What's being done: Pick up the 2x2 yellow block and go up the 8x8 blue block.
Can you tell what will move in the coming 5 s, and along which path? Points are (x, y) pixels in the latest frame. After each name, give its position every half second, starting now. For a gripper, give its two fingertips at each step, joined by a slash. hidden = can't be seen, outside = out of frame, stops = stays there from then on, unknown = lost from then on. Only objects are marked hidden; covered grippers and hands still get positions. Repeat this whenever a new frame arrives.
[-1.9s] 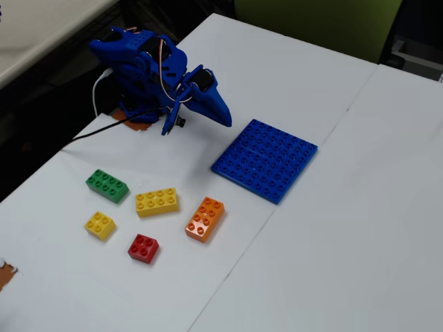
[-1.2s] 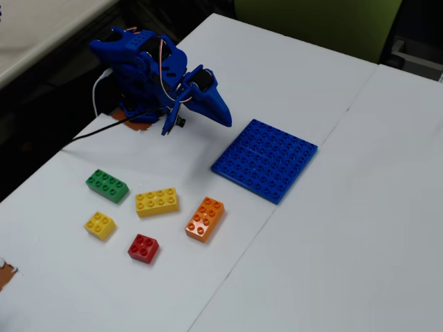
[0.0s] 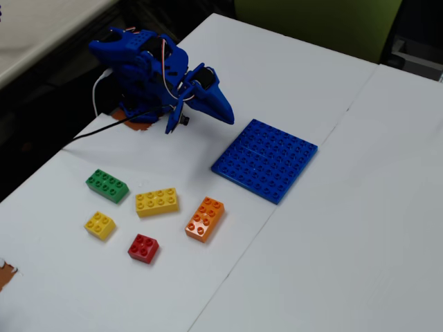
small yellow 2x2 block: (100, 225) (100, 225) (100, 225) (100, 225) (100, 225) (100, 225) (100, 225) (100, 225) (100, 225) (100, 225) (130, 201)
blue gripper: (233, 124)/(234, 122) (227, 117)/(229, 114) (191, 107)/(195, 103) (145, 132)/(151, 126) (102, 167)/(108, 161) (90, 197)/(99, 187) (90, 210)/(103, 195) (91, 226)/(106, 209) (91, 231)/(106, 214) (91, 236)/(105, 219) (120, 212)/(135, 195)

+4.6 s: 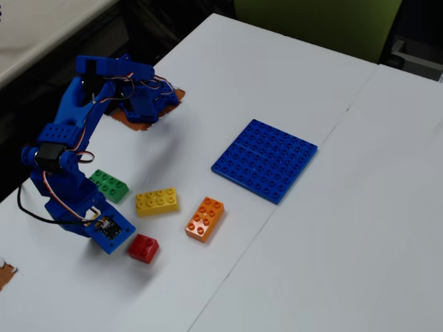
small yellow 2x2 block: (100, 225) (137, 195) (174, 165) (212, 135) (253, 108) (269, 110) (271, 115) (269, 117) stops
blue gripper: (91, 237)/(105, 220) (127, 206)/(142, 189) (164, 176)/(179, 159) (201, 145)/(216, 128) (242, 119)/(258, 100) (258, 121)/(274, 102) (261, 126)/(276, 107) (259, 128)/(274, 110) stops

